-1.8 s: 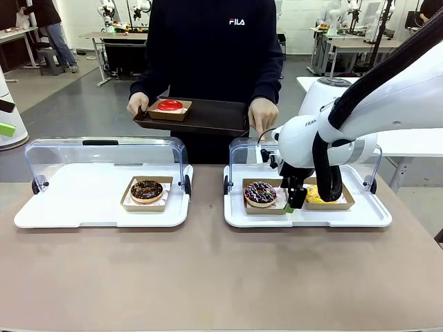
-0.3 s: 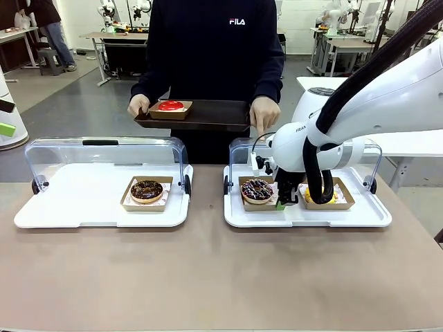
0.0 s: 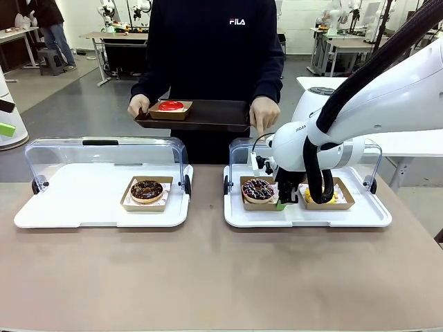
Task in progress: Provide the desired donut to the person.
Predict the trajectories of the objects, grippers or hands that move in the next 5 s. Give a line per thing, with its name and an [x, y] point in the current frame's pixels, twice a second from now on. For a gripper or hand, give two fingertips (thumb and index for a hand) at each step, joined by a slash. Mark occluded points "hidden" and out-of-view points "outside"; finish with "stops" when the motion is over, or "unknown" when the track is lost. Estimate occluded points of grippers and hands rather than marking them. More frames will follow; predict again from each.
sprinkled chocolate donut in cardboard box: [262, 193] [275, 194] [286, 184] [297, 164] [302, 155] [302, 154] [302, 154] [302, 154] [302, 154] [302, 154] [288, 135]
red glazed donut in cardboard box: [170, 109] [170, 109] [169, 110] [169, 110] [170, 110] [171, 110] [174, 104] [171, 115] [170, 118] stops
dark brown serving tray: [193, 115] [193, 115] [192, 116] [193, 115] [193, 115] [193, 116] [199, 111] [200, 121] [199, 125] stops
hand on the left: [145, 112]/[136, 117] [144, 112]/[135, 117] [143, 112]/[135, 117] [143, 113]/[135, 118] [144, 112]/[136, 118] [145, 112]/[136, 118] [139, 110]/[141, 113] [132, 121]/[140, 125] [129, 126]/[139, 129] stops
hand on the right: [252, 124]/[262, 139] [251, 123]/[259, 138] [254, 120]/[258, 132] [254, 115]/[253, 127] [249, 113]/[249, 127] [249, 114]/[249, 128] [261, 107]/[263, 123] [269, 116]/[271, 129] [269, 120]/[272, 131] stops
robot's right gripper: [280, 208]/[280, 208] [291, 206]/[291, 206] [312, 205]/[312, 205] [336, 176]/[336, 177] stops

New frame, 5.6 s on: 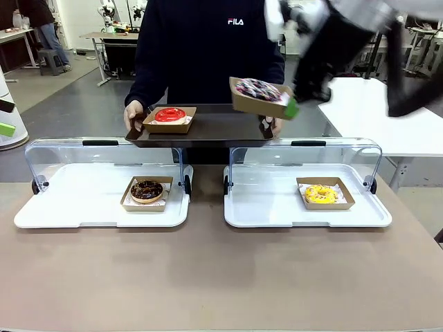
sprinkled chocolate donut in cardboard box: [261, 97] [236, 91] [226, 105] [228, 110] [229, 115] [230, 118] [230, 118] [230, 117] [227, 111] [242, 104] [275, 96]
red glazed donut in cardboard box: [170, 119] [170, 119] [170, 119] [170, 119] [170, 119] [170, 119] [170, 119] [170, 117] [170, 113] [193, 111] [245, 107]
dark brown serving tray: [199, 125] [199, 125] [199, 125] [199, 125] [199, 125] [199, 125] [199, 125] [199, 124] [199, 118] [219, 114] [262, 109]
hand on the left: [129, 128]/[138, 129] [129, 128]/[138, 129] [129, 128]/[138, 129] [129, 128]/[138, 129] [129, 128]/[138, 129] [129, 128]/[138, 129] [129, 128]/[138, 129] [129, 126]/[140, 128] [131, 123]/[141, 124] [163, 113]/[171, 130] [227, 108]/[237, 125]
hand on the right: [269, 122]/[272, 134] [268, 122]/[273, 134] [268, 122]/[273, 134] [268, 122]/[273, 134] [268, 122]/[273, 134] [268, 122]/[273, 134] [268, 122]/[273, 134] [265, 118]/[271, 133] [261, 109]/[267, 124] [270, 99]/[273, 109] [293, 89]/[295, 95]
robot's right gripper: [288, 114]/[288, 114] [252, 101]/[252, 101] [243, 115]/[243, 115] [244, 125]/[244, 125] [246, 122]/[246, 132] [245, 114]/[245, 129] [244, 110]/[244, 131] [242, 112]/[242, 132] [242, 111]/[242, 132] [243, 110]/[242, 130] [293, 90]/[289, 111]

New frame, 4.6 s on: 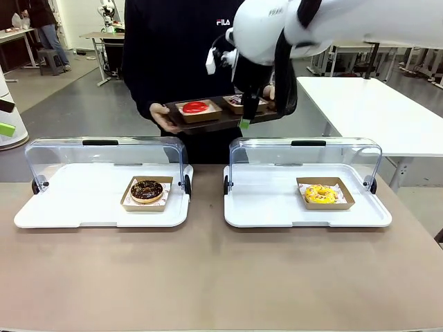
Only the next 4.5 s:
sprinkled chocolate donut in cardboard box: [245, 103] [282, 95] [318, 89] [336, 101] hidden hidden hidden [359, 114] stops
red glazed donut in cardboard box: [198, 111] [257, 106] [320, 104] hidden hidden hidden hidden [379, 131] stops
dark brown serving tray: [223, 113] [272, 108] [323, 102] [346, 113] [372, 122] [374, 125] stops
hand on the left: [169, 111]/[177, 131] [242, 107]/[252, 124] [319, 104]/[328, 119] [363, 115]/[365, 126] [394, 127]/[392, 138] [399, 132]/[396, 141] [401, 133]/[398, 141] [345, 149]/[339, 155] [299, 155]/[291, 160] [283, 155]/[275, 161]
hand on the right: [272, 97]/[274, 106] [297, 87]/[299, 93] [319, 78]/[317, 84] [332, 93]/[338, 96] outside outside outside outside outside [282, 136]/[287, 140]
robot's right gripper: [246, 105]/[244, 125] [306, 95]/[302, 117] [337, 116]/[333, 139] [344, 110]/[341, 130] [350, 111]/[346, 129] stops

